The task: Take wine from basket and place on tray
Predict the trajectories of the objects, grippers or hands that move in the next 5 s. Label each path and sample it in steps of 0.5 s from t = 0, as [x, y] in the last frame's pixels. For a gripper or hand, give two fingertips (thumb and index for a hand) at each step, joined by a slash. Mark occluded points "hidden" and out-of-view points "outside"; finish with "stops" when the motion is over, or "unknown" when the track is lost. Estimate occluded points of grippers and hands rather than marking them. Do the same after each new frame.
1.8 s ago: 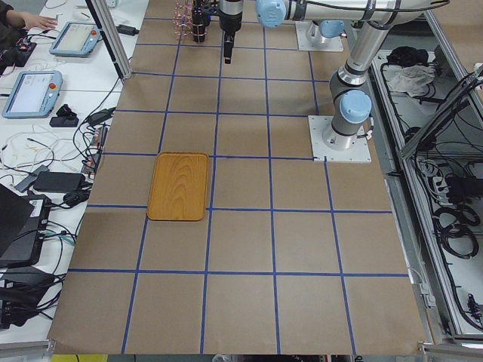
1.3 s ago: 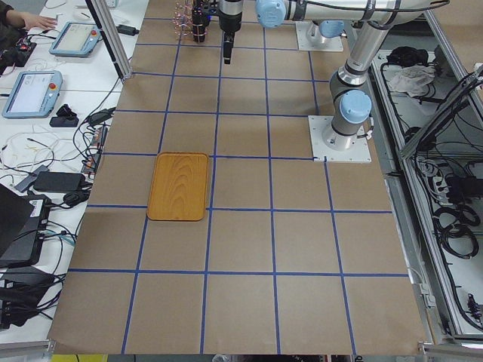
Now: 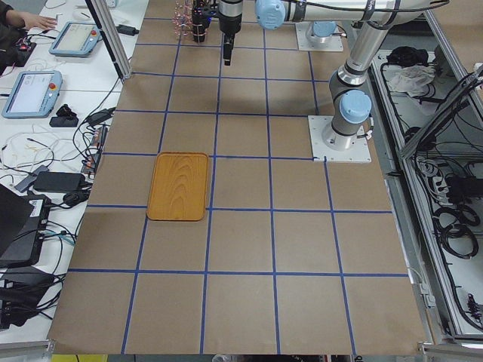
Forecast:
robot's left gripper: [228, 65]/[230, 50] [228, 66]/[230, 51] [228, 66]/[230, 52] [228, 67]/[230, 52] [228, 67]/[230, 52] [227, 67]/[229, 52] [226, 67]/[228, 52] [224, 73]/[225, 57] [222, 82]/[222, 65] [221, 87]/[221, 70] [221, 95]/[220, 78]
robot's right gripper: outside outside outside outside outside outside outside outside outside [231, 21]/[233, 17] [233, 36]/[235, 32]

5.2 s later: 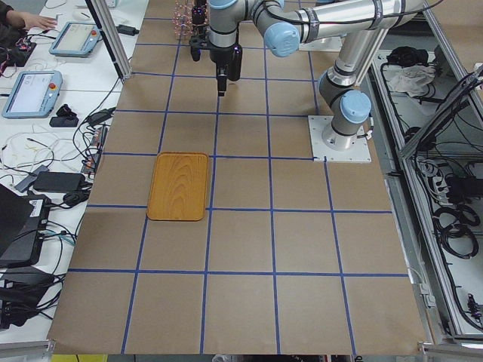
human hand: [53, 19]/[57, 22] [53, 19]/[57, 22] [53, 19]/[57, 22] [53, 19]/[57, 22] [53, 19]/[57, 22] [53, 19]/[57, 22] [49, 20]/[53, 23] [20, 32]/[26, 34] [5, 38]/[11, 39] [5, 37]/[11, 39] outside
robot's left gripper: [221, 96]/[220, 78] [221, 96]/[220, 78] [222, 96]/[221, 78] [222, 96]/[221, 78] [215, 87]/[217, 71] [214, 74]/[218, 59] [224, 52]/[229, 38] [235, 42]/[239, 29] [237, 46]/[242, 33] [236, 50]/[240, 39] [236, 50]/[240, 42]
robot's right gripper: [233, 39]/[235, 35] [237, 40]/[239, 36] [236, 41]/[238, 37] [233, 43]/[238, 31] [229, 34]/[233, 22] [224, 6]/outside outside outside stops

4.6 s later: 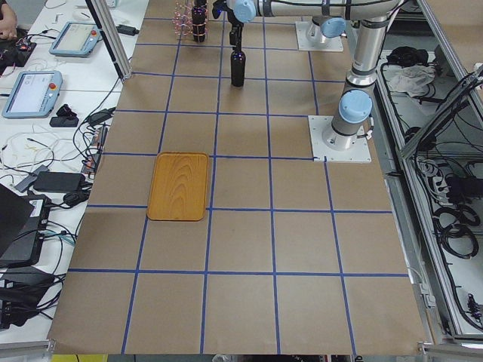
dark wine bottle: [238, 65] [235, 65] [232, 65] [225, 70] [201, 93] [187, 115] [181, 136] [176, 156] [172, 168] stops
robot's left gripper: [236, 50]/[240, 40] [236, 50]/[240, 42] [238, 49]/[239, 45] [225, 48]/[227, 43] [198, 68]/[201, 63] [179, 109]/[183, 103] [171, 139]/[175, 132] [172, 150]/[175, 143] [169, 153]/[172, 147] [168, 154]/[172, 147] [167, 152]/[176, 133]

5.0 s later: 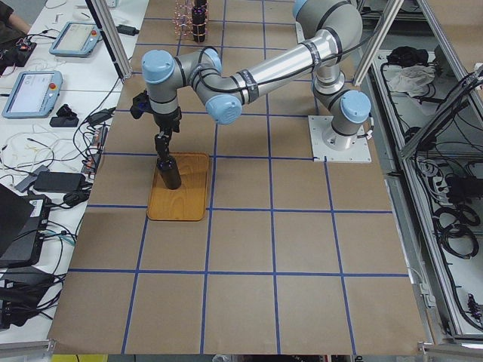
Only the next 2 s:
robot's left gripper: [168, 151]/[177, 132] [185, 110]/[189, 91] [204, 71]/[206, 54] [219, 55]/[222, 39] [222, 52]/[226, 37]

